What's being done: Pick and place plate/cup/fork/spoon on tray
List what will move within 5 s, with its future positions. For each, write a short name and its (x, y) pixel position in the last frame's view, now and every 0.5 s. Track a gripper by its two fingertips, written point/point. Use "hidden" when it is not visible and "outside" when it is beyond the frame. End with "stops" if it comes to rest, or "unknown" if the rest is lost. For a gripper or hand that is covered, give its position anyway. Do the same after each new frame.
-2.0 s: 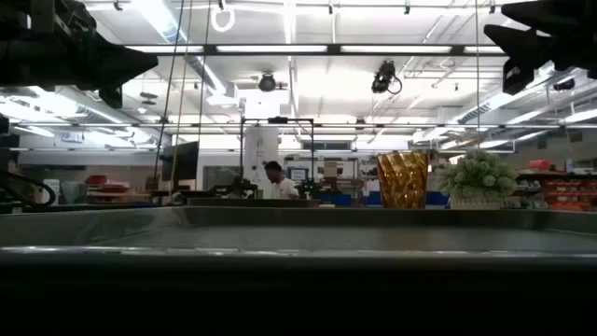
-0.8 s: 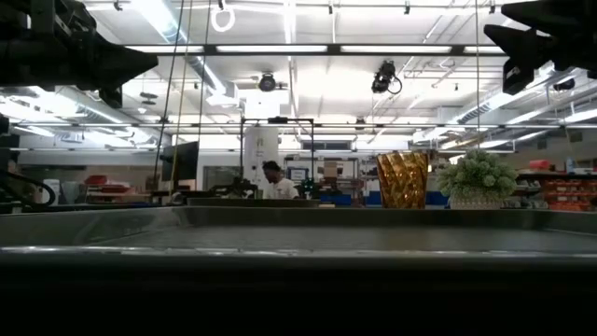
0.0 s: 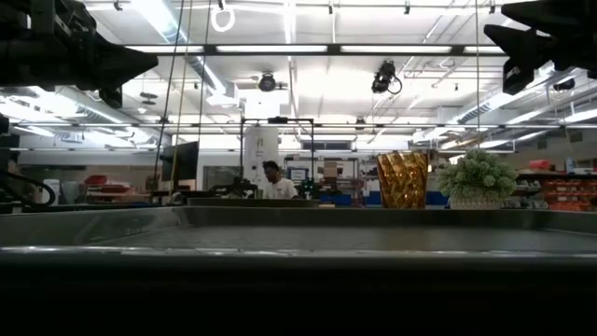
robot's left gripper: (158, 62)/(158, 62) (158, 62)/(158, 62) (158, 62)/(158, 62) (150, 18)/(149, 17) (162, 69)/(162, 69) (182, 87)/(182, 87) (220, 84)/(220, 84) (277, 88)/(277, 88) (338, 118)/(340, 117) (364, 133)/(374, 127) (376, 149)/(392, 141)
robot's right gripper: (499, 15)/(484, 32) (499, 15)/(484, 32) (499, 15)/(484, 32) (476, 27)/(471, 39) (488, 19)/(476, 31) (491, 18)/(476, 32) (474, 28)/(464, 44) (456, 61)/(451, 74) stops

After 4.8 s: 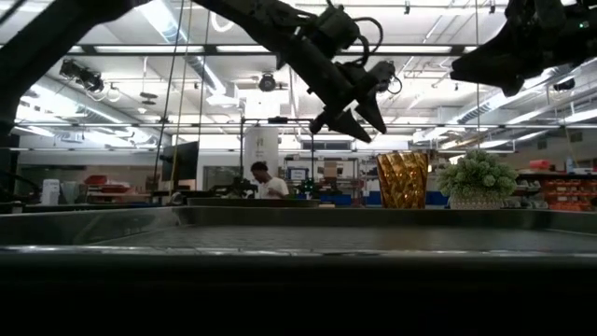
amber textured cup: (403, 182) (403, 182) (400, 182) (395, 182) (392, 181) (416, 144) (493, 137) (508, 171) (512, 168) (519, 169) (528, 174)
robot's left gripper: (372, 141)/(387, 132) (375, 157)/(390, 150) (372, 160)/(384, 155) (371, 167)/(380, 163) (376, 165)/(377, 164) (399, 128)/(400, 127) (464, 118)/(465, 117) (473, 144)/(475, 144) (470, 150)/(475, 148) (472, 148)/(488, 141) (486, 93)/(500, 85)
robot's right gripper: (452, 66)/(451, 74) (454, 61)/(452, 69) (453, 54)/(451, 63) (453, 54)/(451, 63) (453, 51)/(451, 61) (456, 46)/(456, 54) (464, 31)/(464, 40) (464, 38)/(464, 47) stops

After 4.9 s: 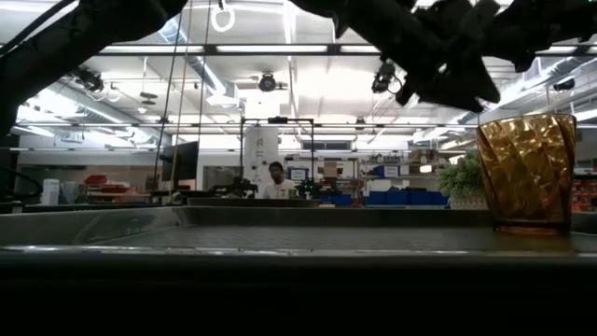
robot's left gripper: (483, 105)/(500, 96) (521, 80)/(523, 69) (531, 154)/(547, 149) (515, 162)/(530, 160) (406, 169)/(408, 173) (296, 176)/(294, 181) (225, 176)/(232, 177) (197, 188)/(210, 187) (190, 210)/(202, 210) (201, 208)/(203, 207) (213, 194)/(213, 194)

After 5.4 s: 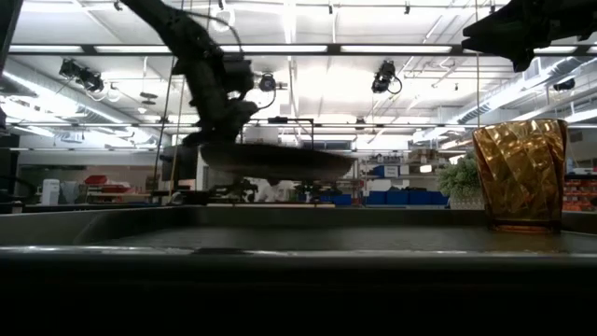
dark green plate: (278, 162) (333, 147) (418, 161) (465, 135) (500, 182) (509, 202) (512, 210) stops
robot's left gripper: (236, 168)/(237, 168) (273, 165)/(273, 164) (293, 179)/(293, 179) (305, 188)/(306, 188) (351, 184)/(353, 184) (378, 187)/(380, 187) (378, 187)/(395, 180) (284, 153)/(302, 145) (115, 128)/(117, 131) (67, 182)/(71, 183) (50, 214)/(87, 215)
robot's right gripper: (464, 34)/(463, 44) (464, 27)/(463, 39) (465, 13)/(462, 25) outside/(464, 13) outside/(465, 6) stops

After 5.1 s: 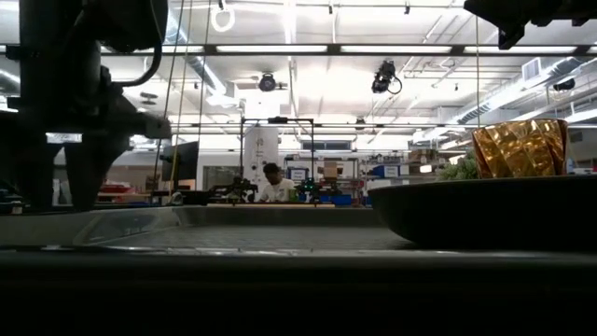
fork with orange handle: hidden hidden hidden hidden (93, 200) (181, 191) (252, 198) (300, 229) (310, 223) (307, 234) (307, 234)
robot's left gripper: (44, 217)/(81, 218) (35, 234)/(65, 235) (47, 235)/(56, 235) (55, 231)/(58, 231) (119, 177)/(121, 177) (210, 168)/(213, 167) (305, 204)/(309, 203) (305, 220)/(309, 219) (303, 221)/(309, 219) (272, 217)/(302, 209) (74, 119)/(87, 119)

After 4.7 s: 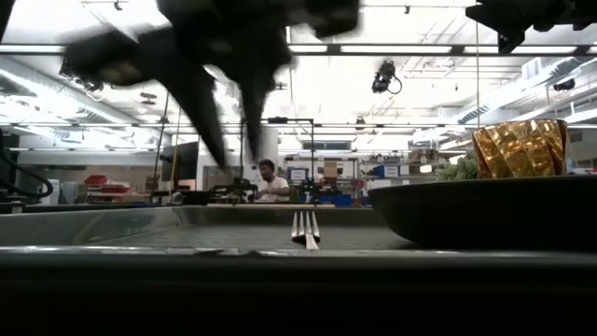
robot's left gripper: (220, 167)/(246, 161) outside outside outside outside outside outside outside outside outside (115, 178)/(130, 172)

